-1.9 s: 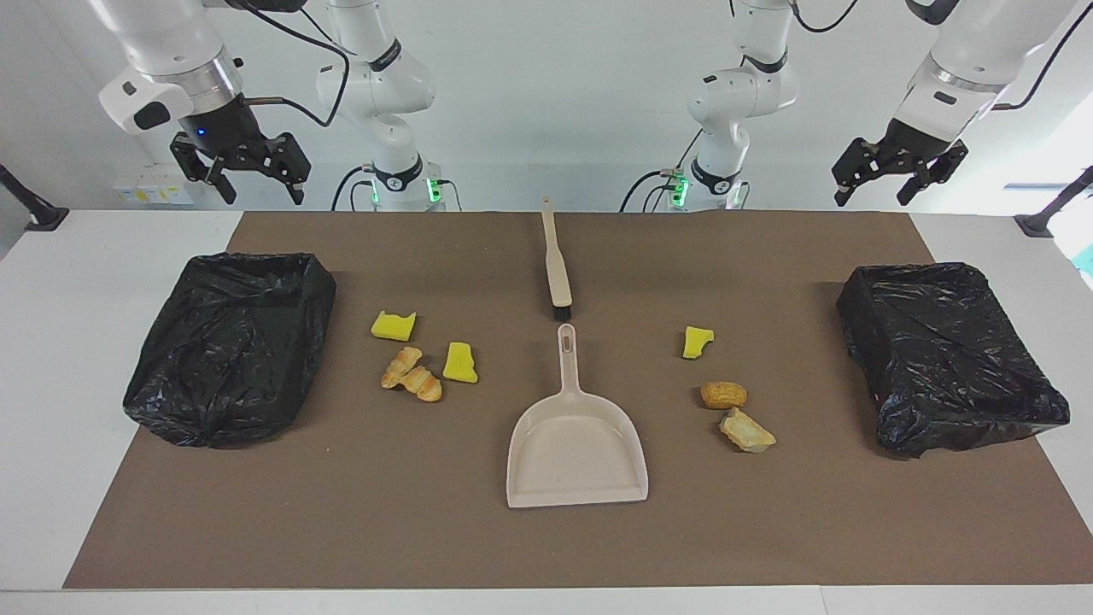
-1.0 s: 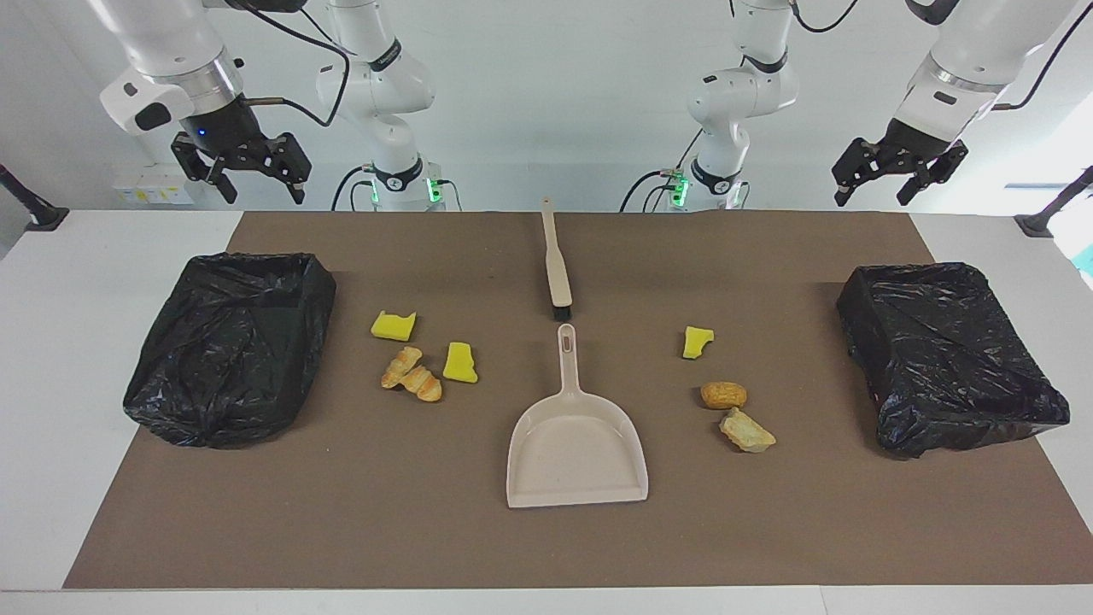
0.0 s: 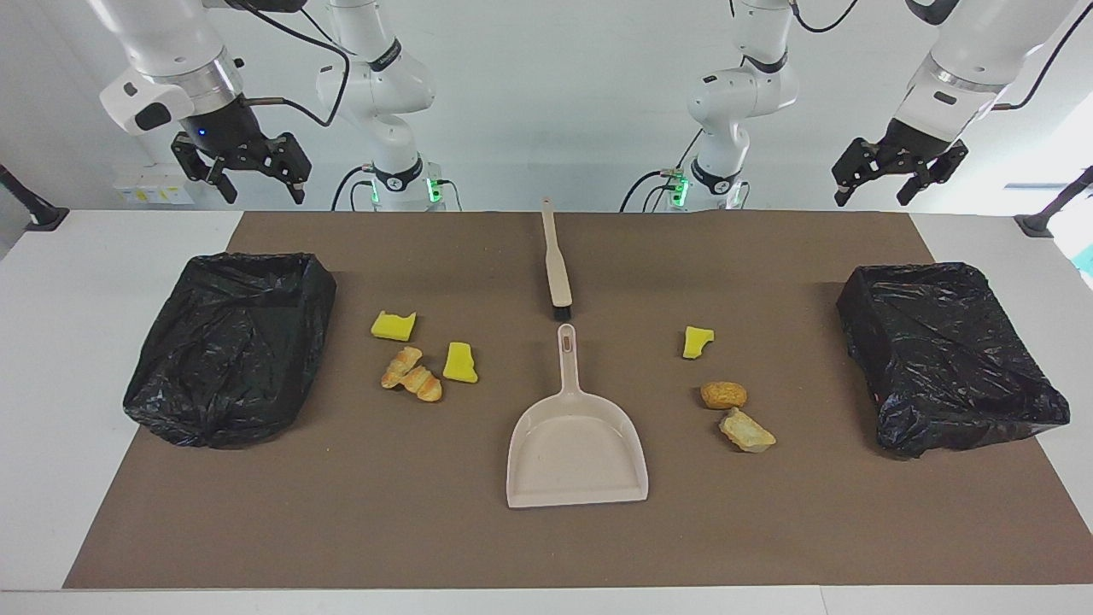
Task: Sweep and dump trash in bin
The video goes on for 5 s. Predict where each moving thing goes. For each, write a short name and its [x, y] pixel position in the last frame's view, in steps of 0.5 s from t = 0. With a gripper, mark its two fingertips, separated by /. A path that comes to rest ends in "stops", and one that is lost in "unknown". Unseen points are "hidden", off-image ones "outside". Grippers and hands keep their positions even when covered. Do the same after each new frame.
robot's right gripper: [235, 199]/[298, 200] [235, 199]/[298, 200] [235, 199]/[298, 200] [237, 200]/[300, 200] [263, 220]/[324, 218] [324, 257]/[384, 253] [418, 322]/[475, 318] [502, 367]/[555, 363] [557, 377]/[587, 375] [556, 374]/[581, 373] [559, 368]/[574, 368]

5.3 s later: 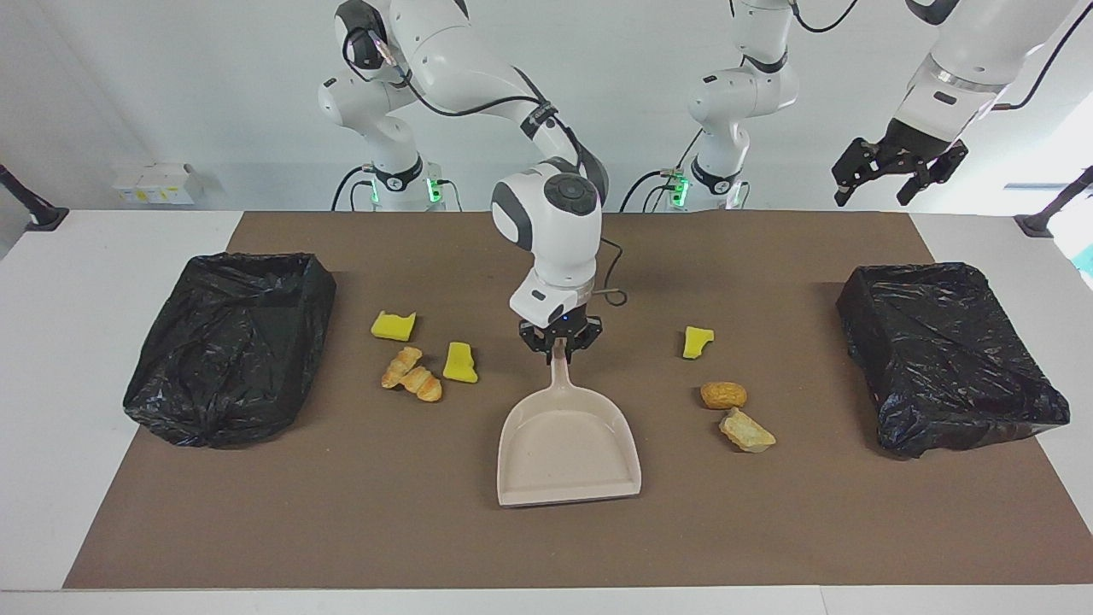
beige dustpan: [567, 434] [515, 425] [471, 412] [458, 393] [465, 374] [460, 366] [455, 362] [451, 360] [452, 358] [453, 357] [473, 359]
beige hand brush with black bristles: hidden hidden [557, 268] [557, 268] [557, 268] [557, 268] [557, 268] [557, 268] [559, 269] [564, 269] [611, 275]
robot's left gripper: [844, 202]/[902, 200] [844, 202]/[902, 200] [844, 202]/[902, 200] [838, 200]/[897, 199] [751, 195]/[808, 201] [624, 212]/[672, 218] [559, 232]/[602, 238] [536, 236]/[576, 242] [542, 235]/[568, 238] [561, 235]/[572, 236] [588, 238]/[600, 238]
robot's right gripper: [550, 362]/[566, 362] [481, 351]/[498, 347] [414, 344]/[430, 335] [385, 344]/[397, 331] [391, 328]/[402, 315] [383, 330]/[392, 315] [381, 329]/[389, 315] [377, 328]/[385, 313] [378, 326]/[386, 311] [379, 325]/[387, 311] [395, 330]/[402, 316]

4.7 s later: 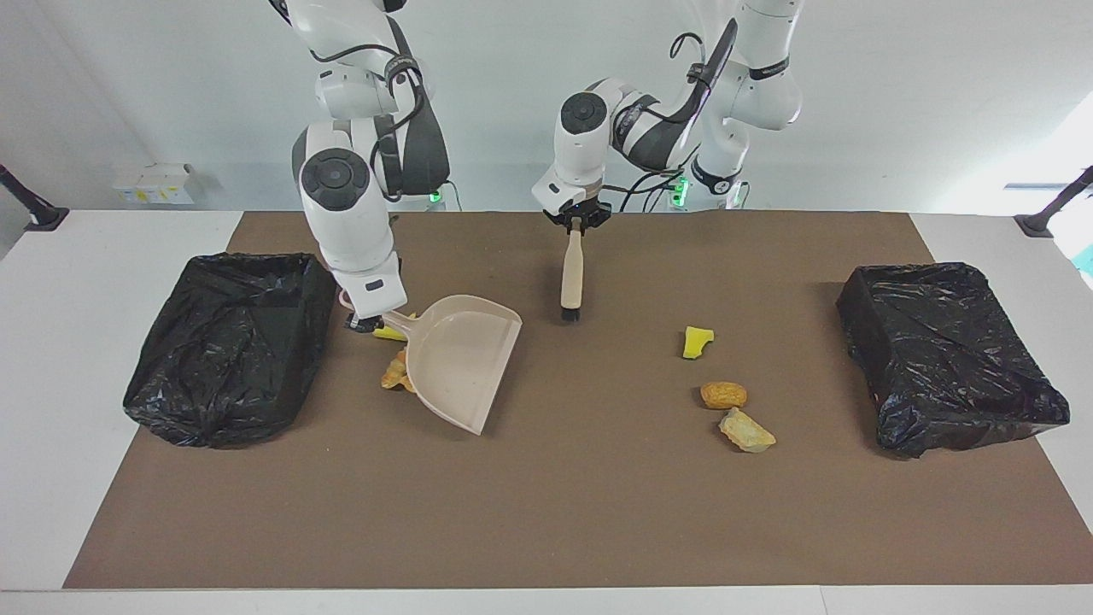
beige dustpan: [453, 357] [484, 360] [507, 356] [516, 349] [519, 342] stops
beige hand brush with black bristles: [572, 266] [632, 280] [711, 305] [762, 330] [760, 329] [734, 326] [673, 319] [614, 305] [627, 309] [668, 325] [739, 364]
yellow sponge piece: [697, 342] [697, 342] [697, 342] [697, 342] [697, 342] [697, 342] [647, 342] [593, 334] [582, 334] stops
robot's left gripper: [568, 233]/[580, 234] [609, 242]/[621, 242] [700, 260]/[713, 260] [761, 290]/[774, 290] [743, 292]/[755, 291] [714, 293]/[726, 291] [658, 287]/[670, 287] [597, 269]/[609, 269] [569, 257]/[581, 258] [650, 286]/[663, 286] [737, 323]/[750, 323]
robot's right gripper: [379, 325]/[387, 311] [409, 335]/[415, 321] [444, 336]/[448, 323] [447, 335]/[451, 321] [456, 334]/[457, 320] stops

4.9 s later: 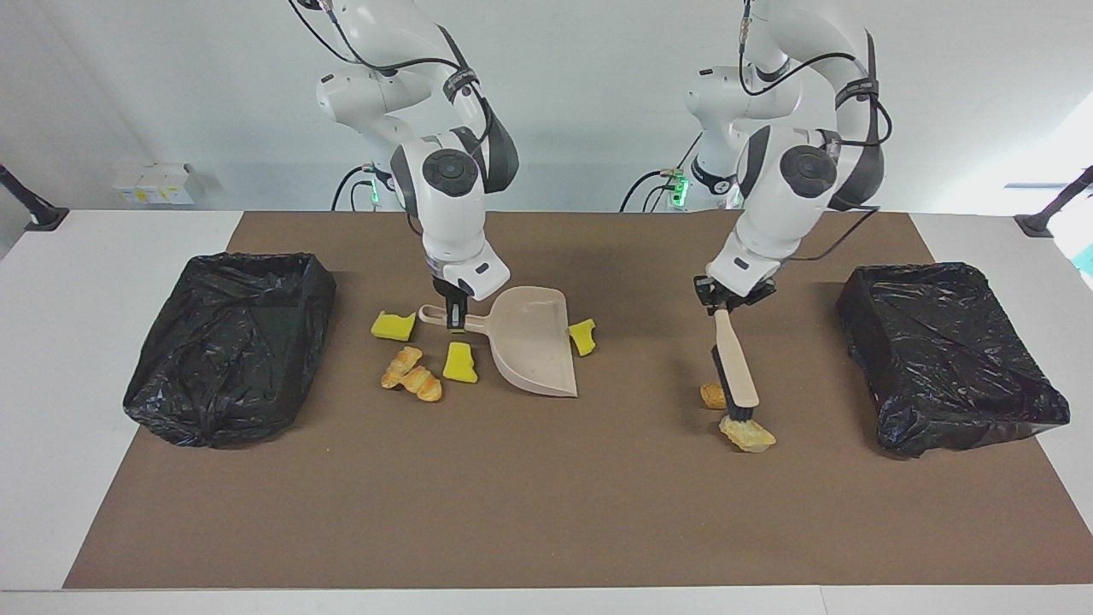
beige dustpan: [523, 338] [523, 338] [522, 339] [529, 341] [544, 342] [548, 343] [548, 343] [548, 343] [540, 335] [538, 335] [524, 335]
beige hand brush with black bristles: [733, 357] [760, 387] [753, 394] [688, 366] [619, 336] [590, 313] [641, 354] [669, 393] [645, 370] [617, 338] [601, 308]
yellow sponge piece: [582, 337] [582, 337] [582, 337] [589, 339] [582, 331] [559, 318] [560, 318] [560, 318] [554, 310] [552, 309] [539, 310]
small brown bread roll: [722, 395] [722, 395] [710, 393] [660, 380] [595, 357] [566, 347] [568, 347] [569, 347] [557, 339] [555, 336] [542, 336]
pale yellow pastry piece: [746, 430] [744, 429] [722, 426] [664, 417] [621, 409] [620, 408] [620, 408] [620, 408] [605, 399] [573, 380] [535, 367]
robot's left gripper: [714, 314]/[728, 314] [770, 360]/[783, 360] [744, 355]/[757, 355] [676, 325]/[689, 325] [609, 294]/[621, 295] [588, 272]/[600, 275] [647, 304]/[660, 307] [668, 352]/[681, 355] [649, 330]/[662, 333] [618, 297]/[629, 301] [611, 269]/[623, 273]
robot's right gripper: [459, 332]/[459, 319] [459, 332]/[459, 319] [458, 332]/[459, 319] [465, 331]/[467, 317] [477, 333]/[479, 320] [485, 334]/[486, 322] [485, 334]/[487, 321] [485, 334]/[487, 321] [476, 320]/[479, 307] [476, 312]/[481, 300] [467, 317]/[471, 304]

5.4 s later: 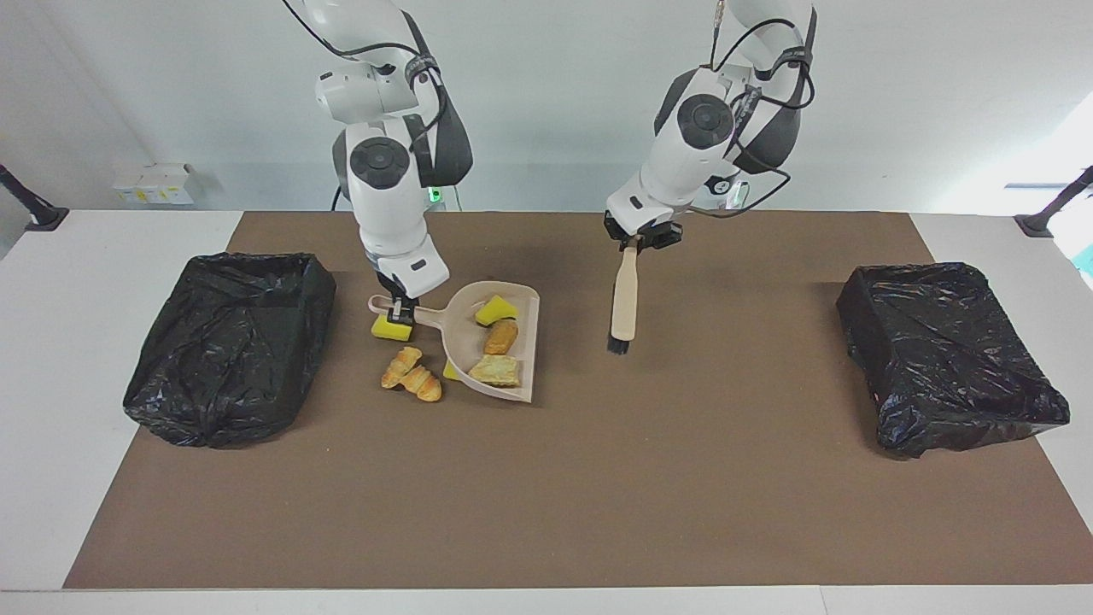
beige dustpan: [482, 337] [404, 314] [304, 291] [220, 286] [176, 297] [173, 302] [169, 303] [156, 301] [149, 292] stops
beige hand brush with black bristles: [625, 294] [628, 270] [617, 277] [613, 281] [609, 284] stops
yellow sponge piece: [495, 311] [417, 287] [321, 266] [240, 262] [200, 273] [201, 279] [202, 283] [201, 287] [205, 284] [205, 286] [213, 301]
small brown bread roll: [500, 338] [426, 314] [329, 291] [245, 286] [210, 300] [225, 310] [249, 313] stops
pale yellow pastry piece: [495, 371] [422, 347] [323, 325] [229, 318] [186, 332] [196, 339] [216, 338] stops
robot's left gripper: [623, 250]/[636, 253] [615, 232]/[627, 232] [606, 243]/[617, 244] [603, 247]/[614, 247] [599, 254]/[611, 254] [594, 261]/[634, 260] [646, 285]/[689, 286] [713, 287]/[760, 290] [762, 257]/[814, 261] [810, 219]/[865, 222] [812, 200]/[867, 202]
robot's right gripper: [412, 325]/[415, 311] [323, 314]/[325, 300] [218, 295]/[222, 280] [126, 274]/[133, 260] [68, 266]/[77, 253] [79, 260]/[88, 246] [81, 253]/[92, 240] [77, 246]/[87, 232] [72, 230]/[82, 216] [77, 226]/[81, 211] [66, 231]/[71, 216]

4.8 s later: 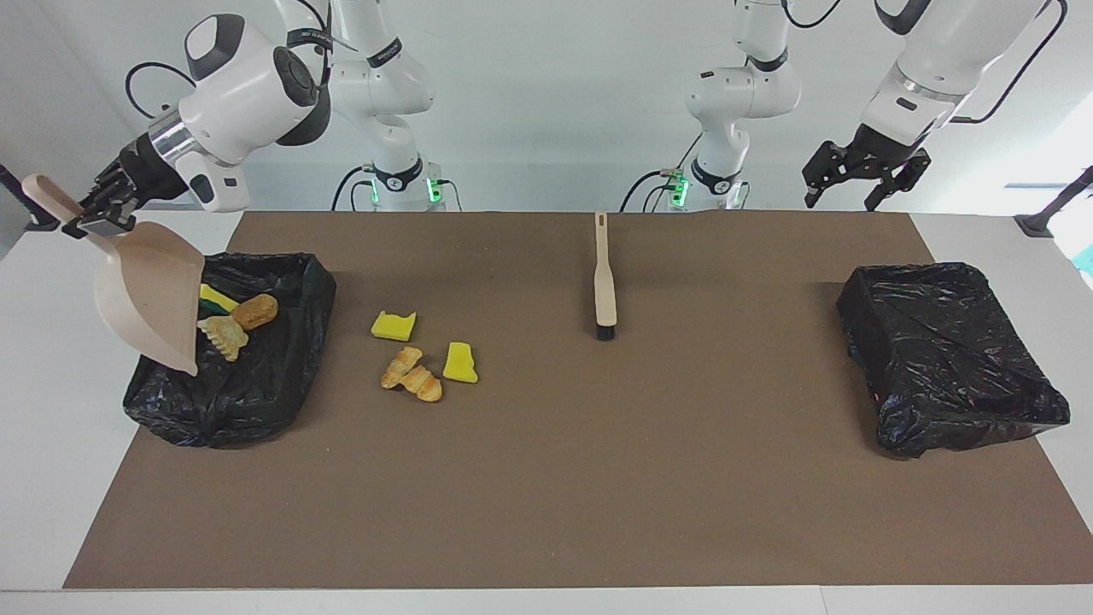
beige dustpan: [142, 289] [154, 284] [243, 277] [300, 294] [359, 317] [422, 346] [484, 382] [546, 422] [574, 449] stops
robot's right gripper: [71, 232]/[75, 217] [78, 226]/[84, 212] [156, 223]/[164, 210] [209, 239]/[222, 228] [296, 246]/[313, 238] [396, 270]/[413, 266] [461, 305]/[478, 303] [538, 345]/[554, 345] [567, 373]/[584, 373] [554, 358]/[605, 358] [550, 297]/[598, 296]

